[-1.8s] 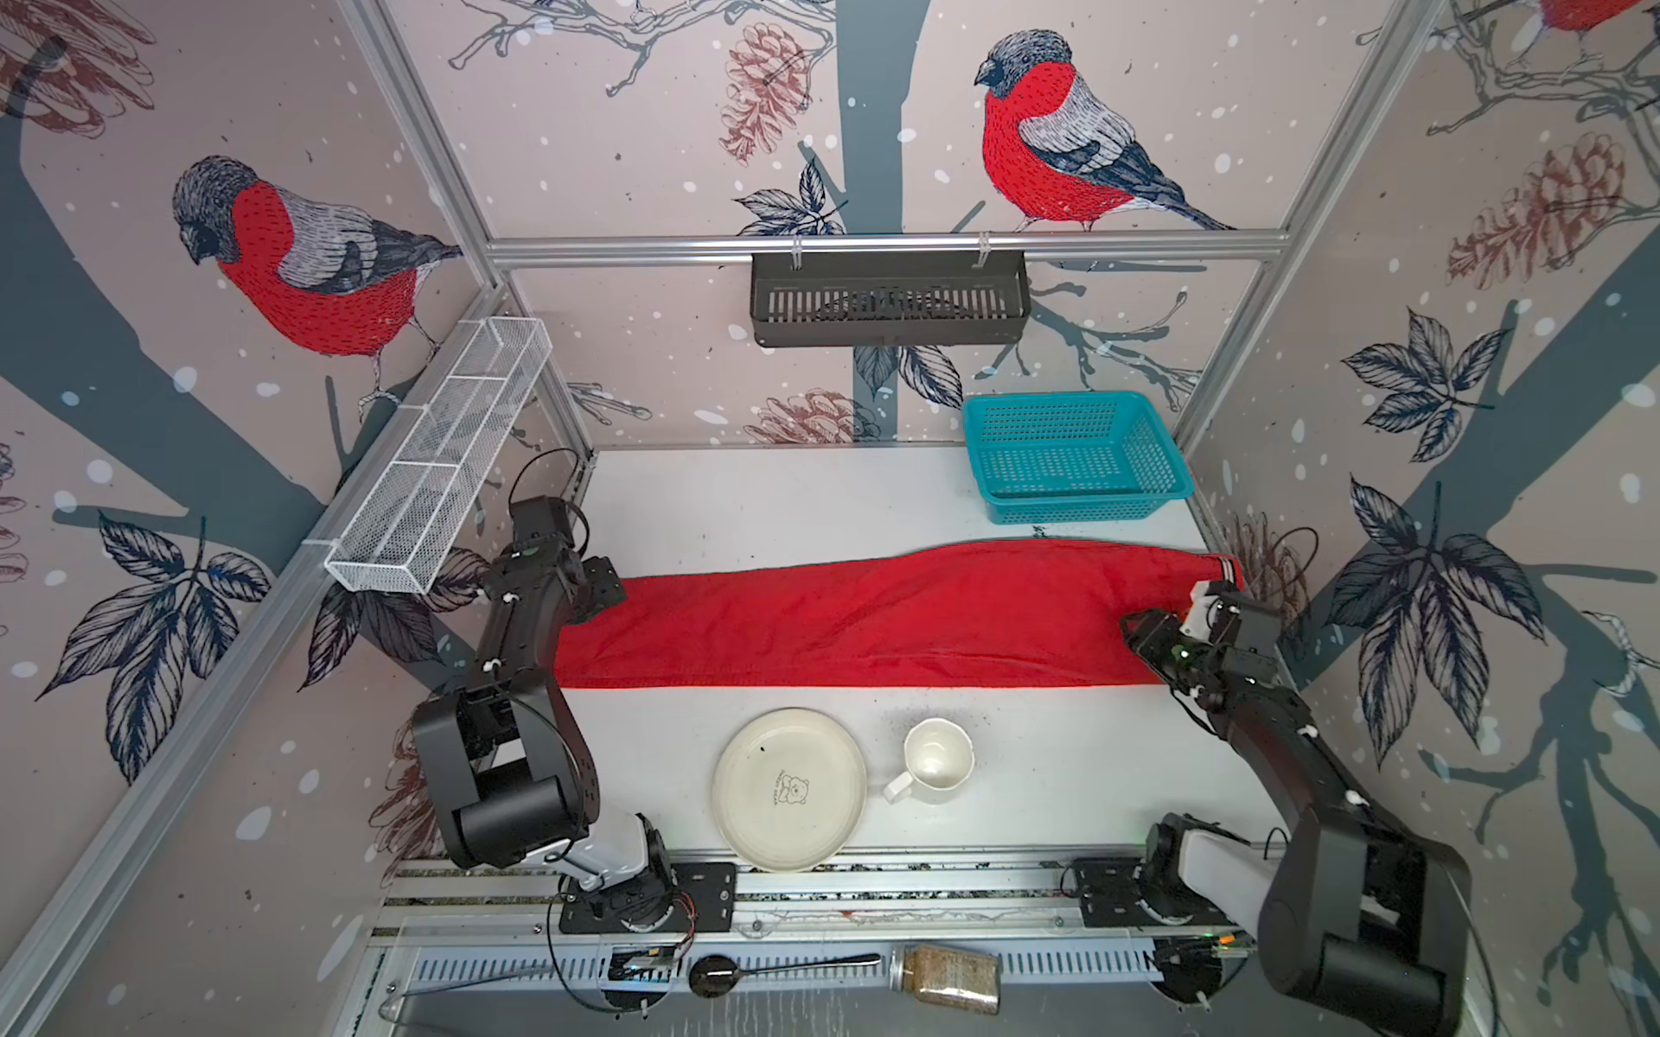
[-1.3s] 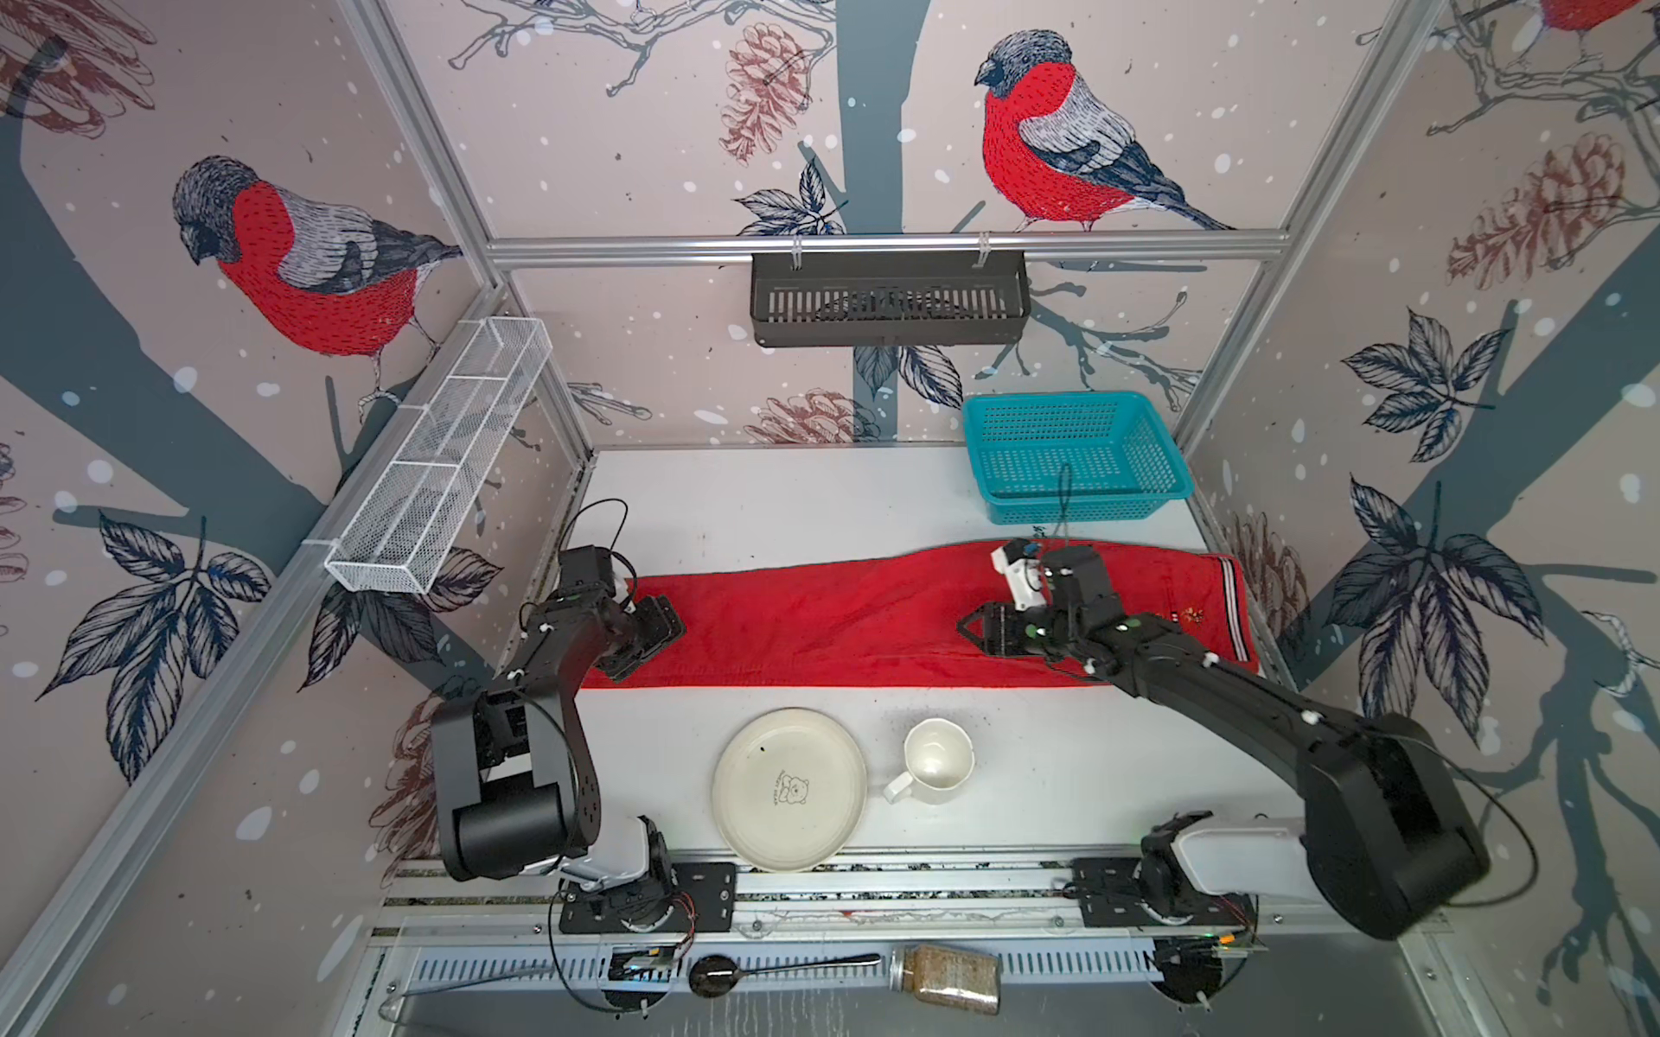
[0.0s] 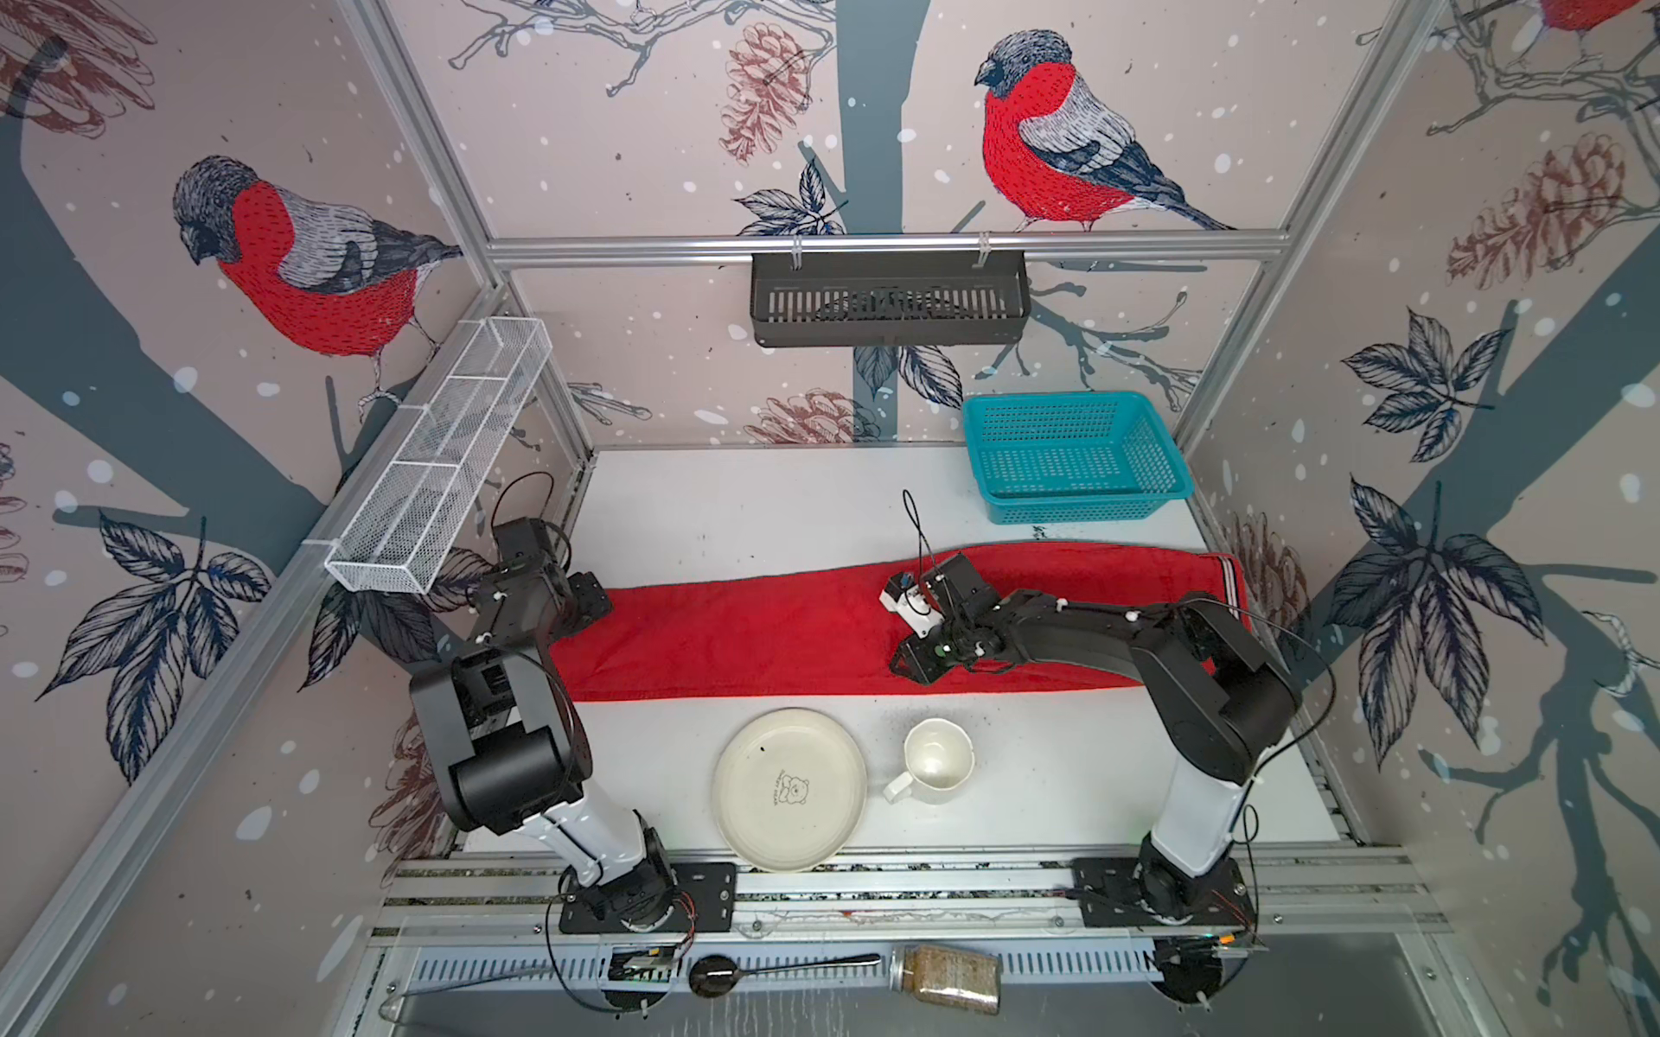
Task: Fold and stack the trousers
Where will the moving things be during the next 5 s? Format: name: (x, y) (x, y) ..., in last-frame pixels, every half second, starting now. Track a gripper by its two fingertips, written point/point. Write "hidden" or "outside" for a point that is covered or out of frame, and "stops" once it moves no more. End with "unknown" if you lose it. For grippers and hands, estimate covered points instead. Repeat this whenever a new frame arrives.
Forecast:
red trousers: (913, 627) (913, 627) (916, 627) (918, 627) (922, 623) (953, 618) (984, 616) (998, 620) stops
robot's left gripper: (553, 635)/(598, 607) (539, 665)/(583, 636) (559, 659)/(581, 644) (571, 640)/(574, 639) (610, 580)/(612, 579) (746, 514)/(748, 513) (866, 532)/(869, 531) (935, 582)/(939, 581) (927, 546)/(965, 541) (794, 583)/(833, 579) (758, 623)/(794, 618)
robot's right gripper: (891, 667)/(904, 658) (900, 655)/(918, 645) (927, 611)/(949, 604) (945, 599)/(967, 594) (964, 581)/(991, 581) (1001, 567)/(1030, 573) (1049, 562)/(1079, 574) (1055, 560)/(1086, 571) (1032, 560)/(1062, 570) (936, 618)/(959, 619) (947, 647)/(966, 647)

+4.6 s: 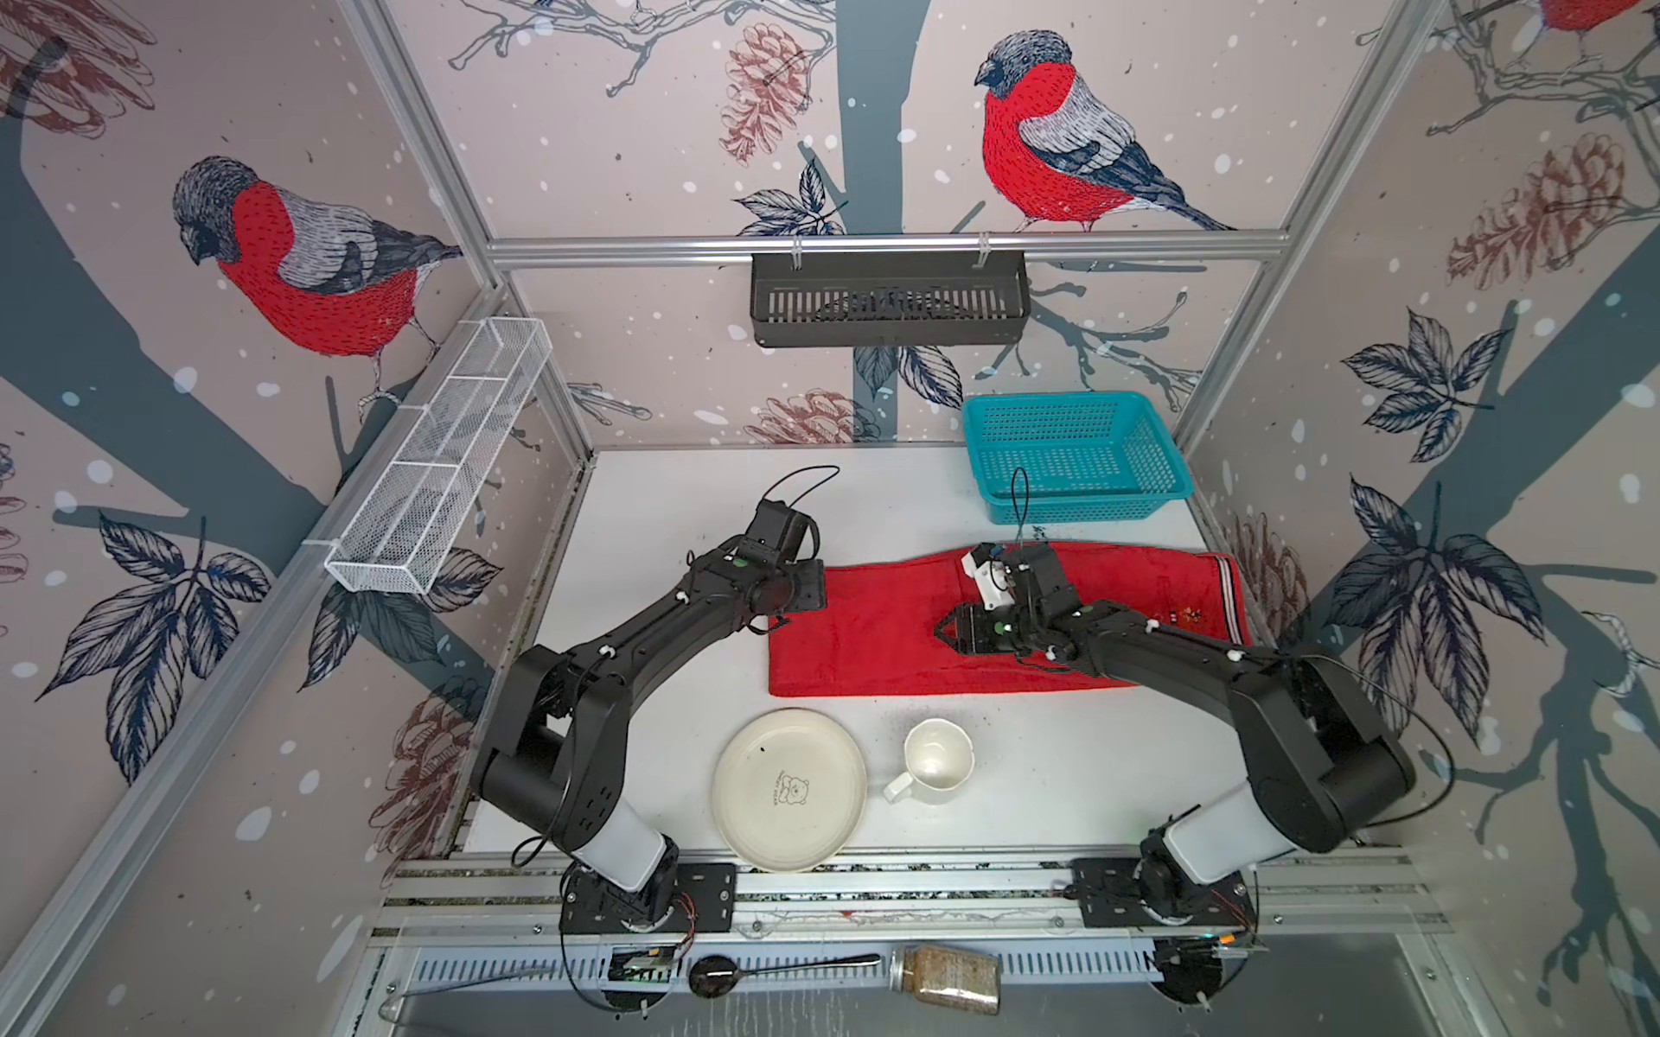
red trousers: (1004, 620) (1004, 620) (1004, 620) (1004, 620) (1004, 620) (1008, 620) (1009, 620) (1009, 619) (998, 616) (951, 610) (935, 603)
robot's left gripper: (781, 590)/(820, 585) (754, 630)/(790, 624) (770, 644)/(800, 638) (771, 637)/(801, 631) (762, 624)/(795, 618) (763, 629)/(797, 623) (772, 637)/(803, 631) (787, 640)/(800, 637) (792, 621)/(794, 621) (712, 601)/(713, 601) (707, 566)/(708, 566)
robot's right gripper: (935, 629)/(959, 630) (947, 648)/(966, 647) (953, 610)/(979, 611) (940, 614)/(962, 615) (945, 594)/(945, 594) (985, 605)/(985, 605) (979, 609)/(981, 609) (979, 617)/(984, 617) (978, 585)/(999, 585) (1014, 586)/(1042, 590) (1066, 605)/(1097, 614)

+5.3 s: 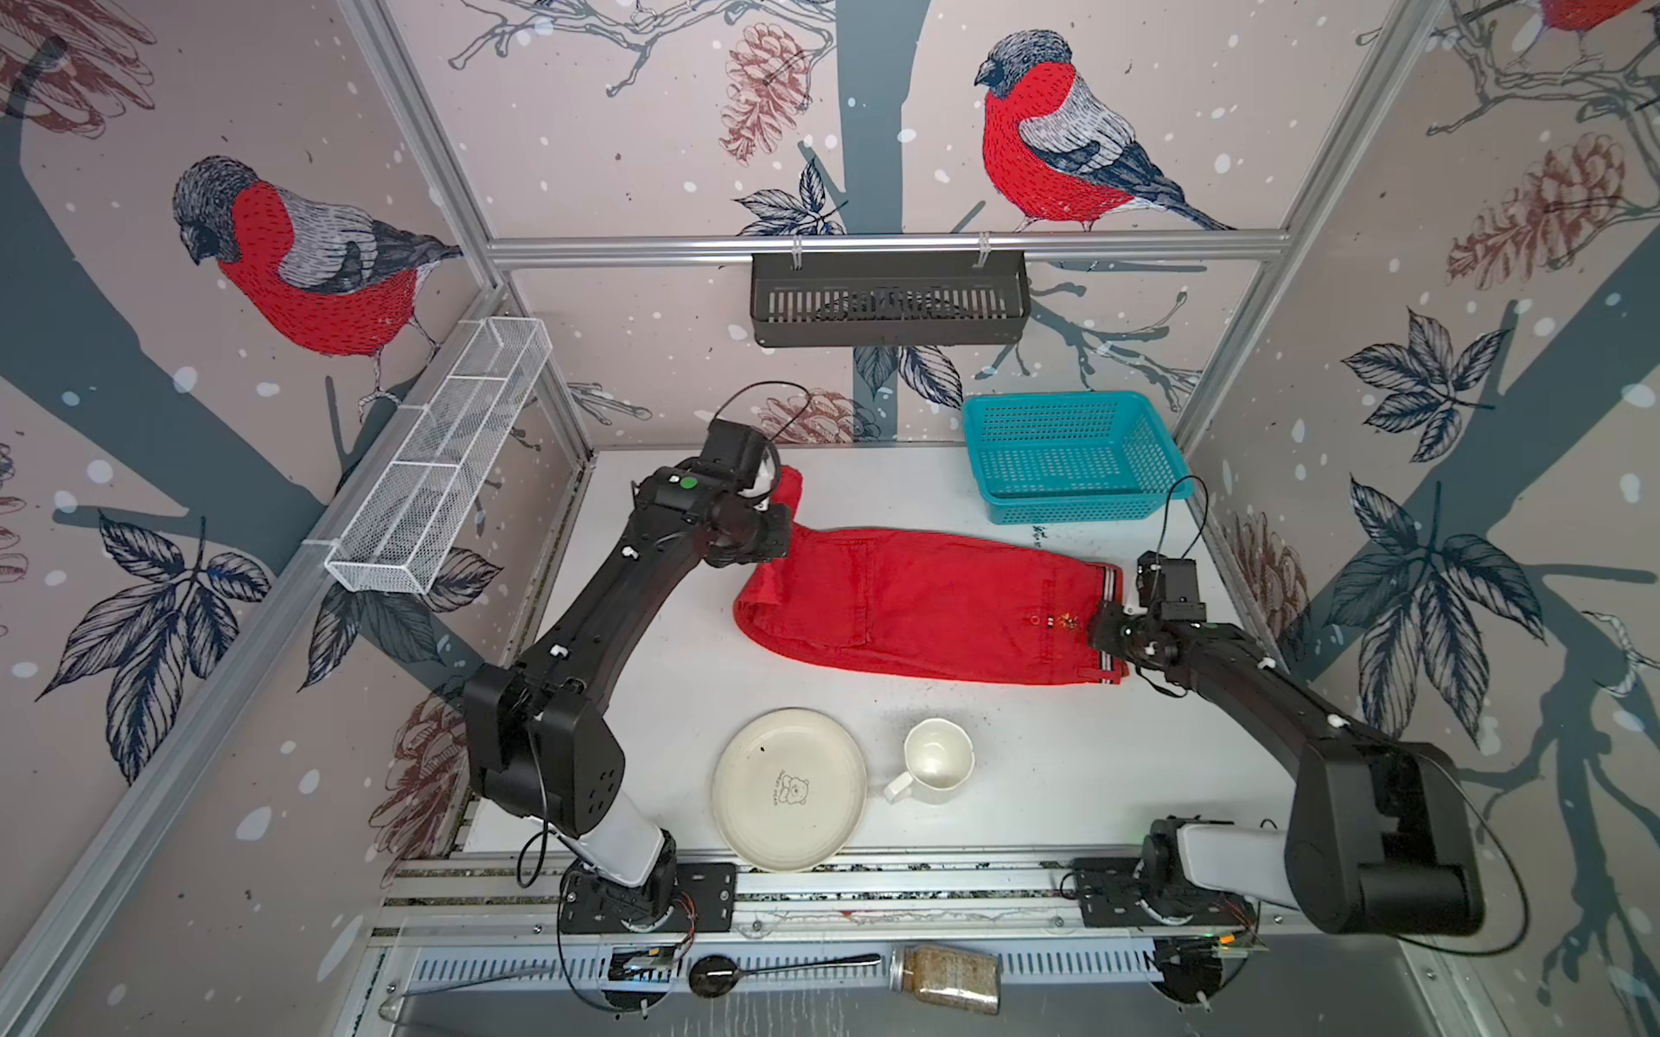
red trousers: (926, 599) (970, 602) (991, 600) (991, 604) (991, 604) (991, 604) (1006, 604) stops
robot's left gripper: (781, 543)/(783, 543) (977, 548)/(978, 548) (1081, 596)/(1083, 597) (1086, 605)/(1087, 605) (1082, 589)/(1110, 594) (954, 574)/(984, 582) (911, 586)/(939, 591) (915, 596)/(941, 601) (924, 566)/(950, 571) stops
robot's right gripper: (1089, 624)/(1120, 636) (1096, 635)/(1119, 647) (1090, 630)/(1109, 641) (1081, 627)/(1099, 638) (1123, 602)/(1148, 620) (1059, 612)/(1085, 623) (1100, 608)/(1102, 608) (1119, 615)/(1146, 624) (1083, 656)/(1103, 664) (1098, 590)/(1119, 599) (1097, 553)/(1113, 562)

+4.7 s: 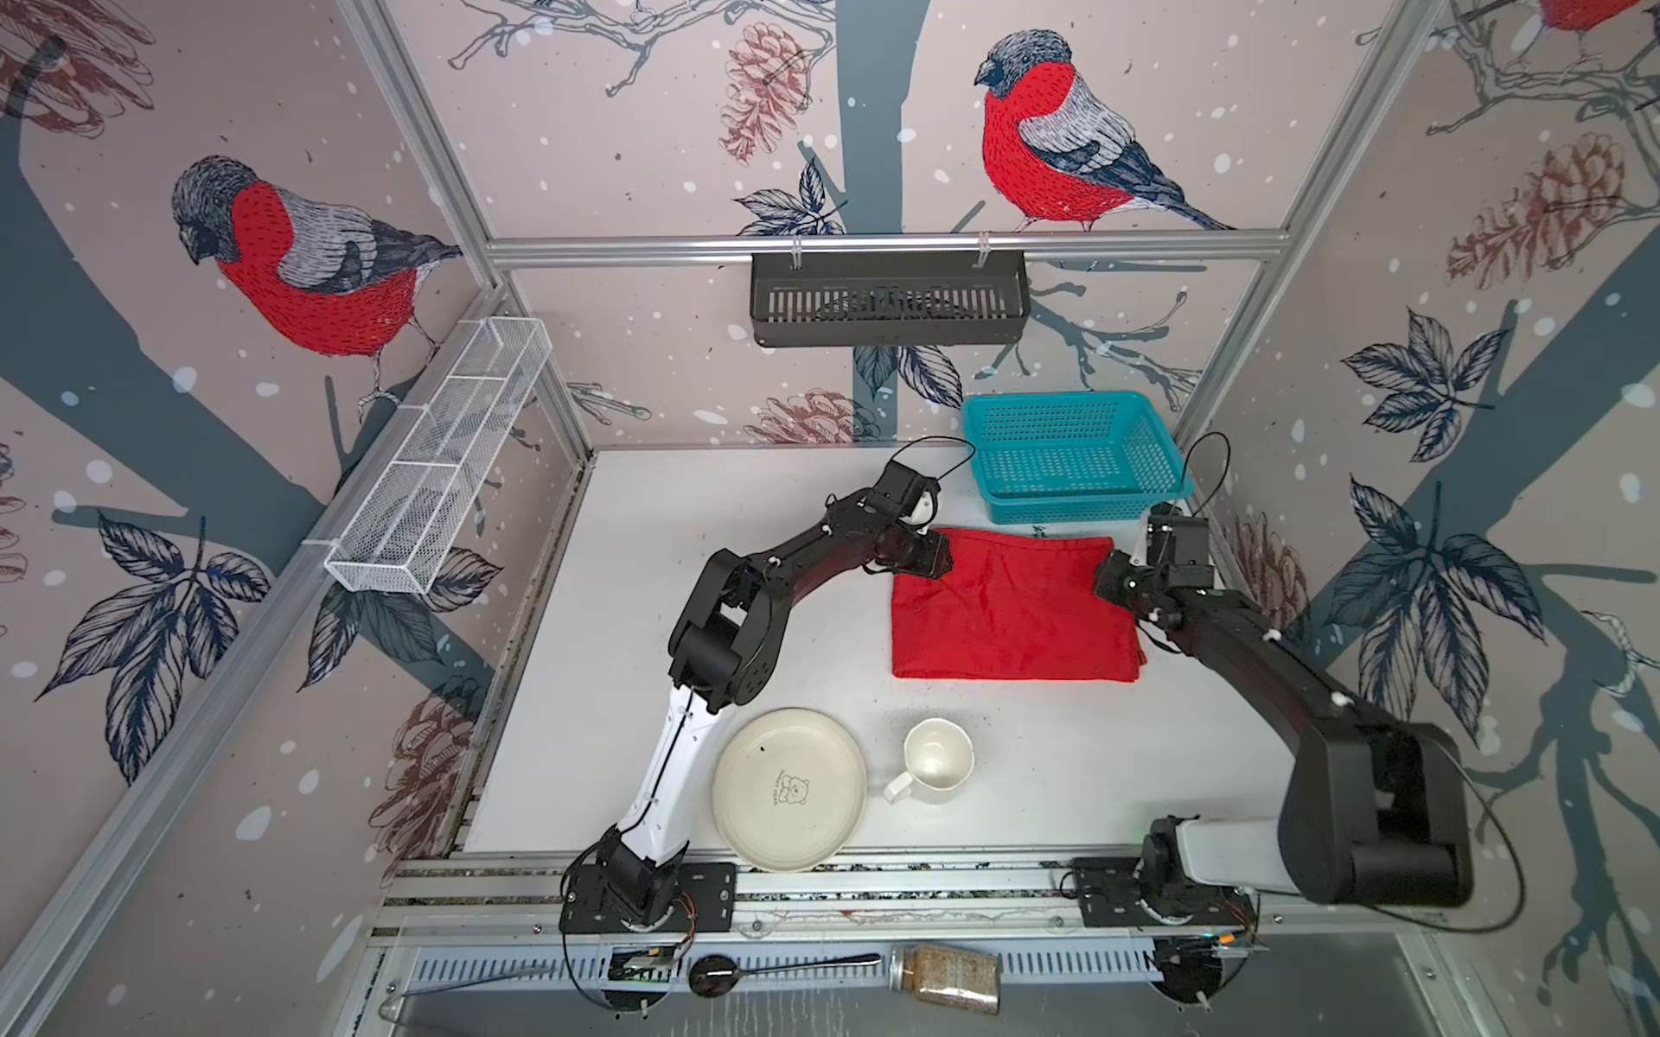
red trousers: (1014, 607) (1017, 607) (1012, 599) (1012, 599) (1012, 601) (920, 577) (831, 553) (818, 548) (817, 545) (772, 520) (715, 491)
robot's left gripper: (929, 559)/(953, 564) (923, 563)/(946, 568) (901, 530)/(928, 535) (910, 564)/(942, 567) (956, 588)/(989, 596) (854, 568)/(886, 573) (739, 530)/(770, 535) (787, 524)/(822, 528) (851, 575)/(885, 577) (811, 544)/(844, 548) (738, 518)/(769, 523)

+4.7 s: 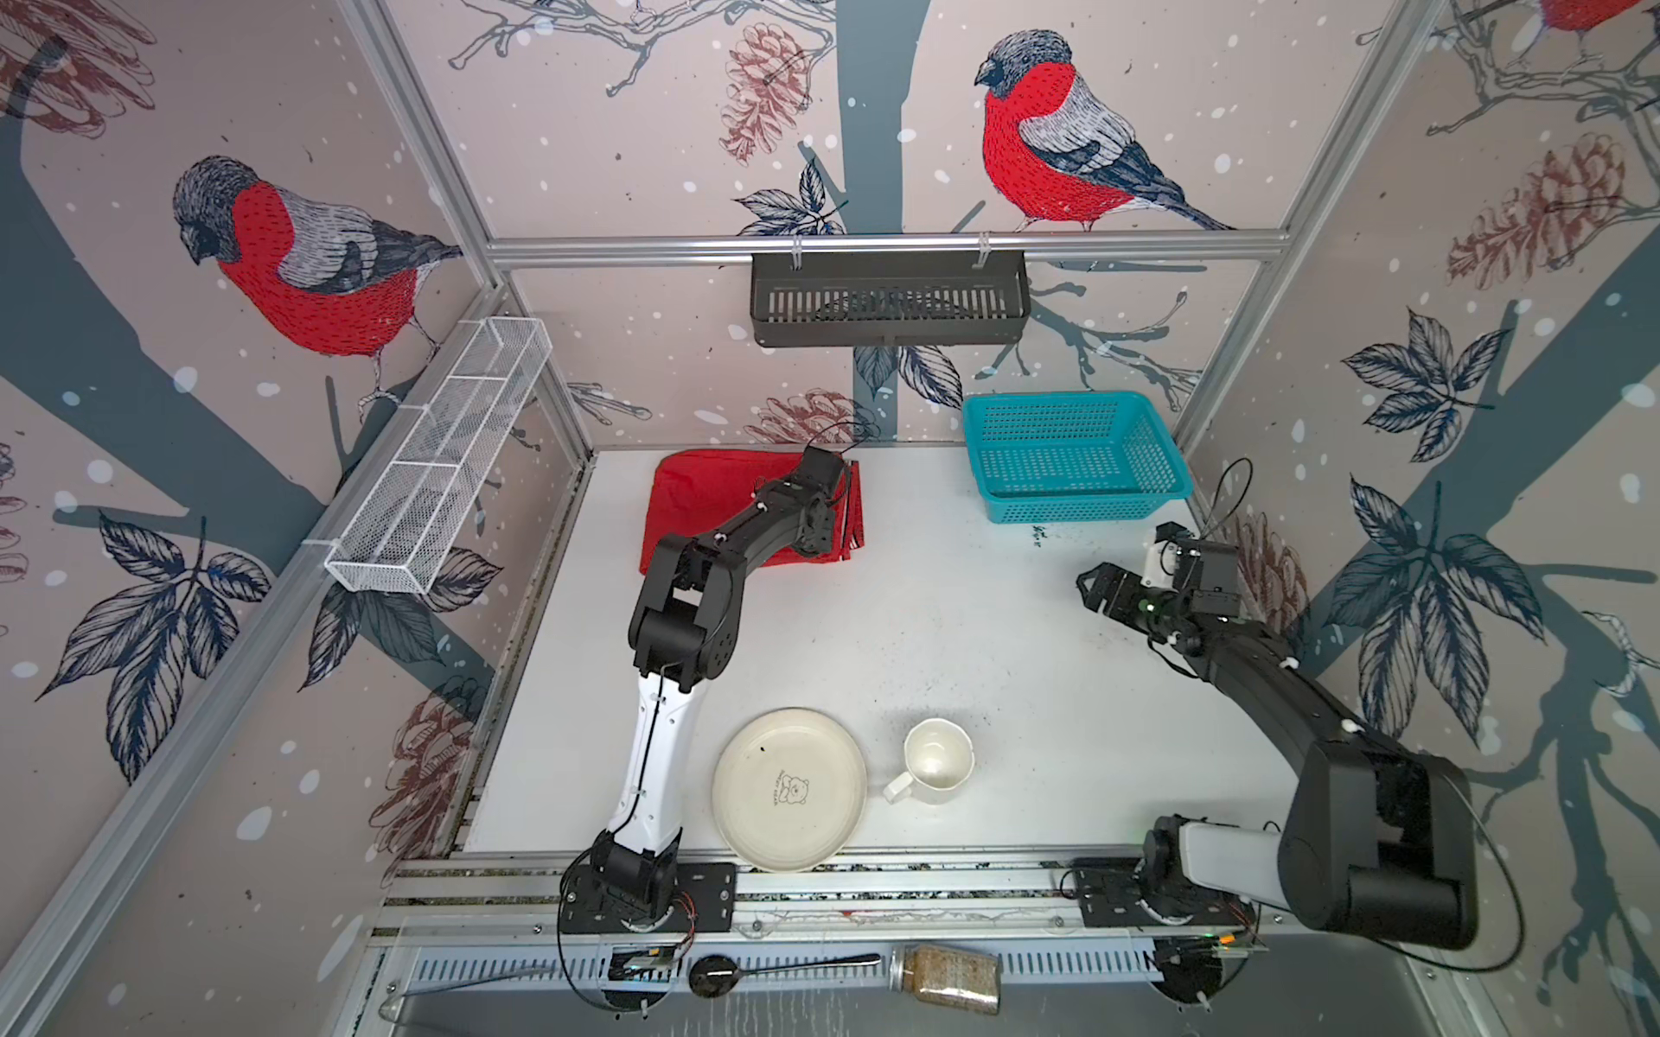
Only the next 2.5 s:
red trousers: (750, 508) (698, 482) stops
robot's left gripper: (780, 530)/(812, 535) (726, 509)/(758, 514) (723, 490)/(754, 492) (691, 493)/(744, 498) (634, 572)/(696, 564) (629, 598)/(689, 587)
robot's right gripper: (1080, 577)/(1124, 599) (1081, 576)/(1125, 597) (1078, 577)/(1123, 599) (1077, 558)/(1125, 580) (1102, 558)/(1162, 575) (1092, 587)/(1154, 597)

